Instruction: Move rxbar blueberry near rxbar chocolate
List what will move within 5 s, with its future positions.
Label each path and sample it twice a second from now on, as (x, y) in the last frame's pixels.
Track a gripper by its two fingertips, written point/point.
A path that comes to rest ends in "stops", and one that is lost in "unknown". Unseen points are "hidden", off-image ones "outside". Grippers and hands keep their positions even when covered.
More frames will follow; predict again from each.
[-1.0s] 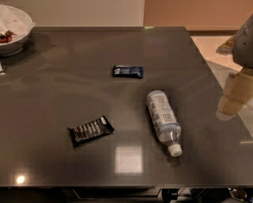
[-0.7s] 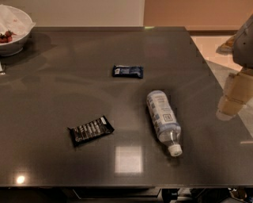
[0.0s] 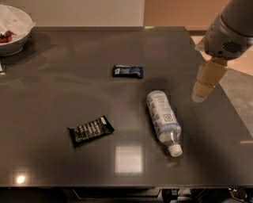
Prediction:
robot gripper: (197, 99)/(197, 48) (178, 87)/(180, 45) (165, 81)/(169, 46) (154, 79)/(160, 47) (145, 79)/(151, 50) (139, 80)/(144, 54) (134, 80)/(140, 56) (133, 78)/(137, 61) (132, 75)/(133, 67) (132, 76)/(133, 68) (132, 78)/(133, 69)

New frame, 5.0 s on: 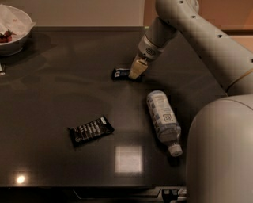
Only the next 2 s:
blue snack bar: (127, 75) (123, 82) (116, 91) (109, 98) (104, 102)
robot gripper: (132, 78)/(133, 69) (129, 83)/(128, 74) (123, 91)/(121, 81) (117, 98)/(114, 87) (113, 102)/(109, 91)

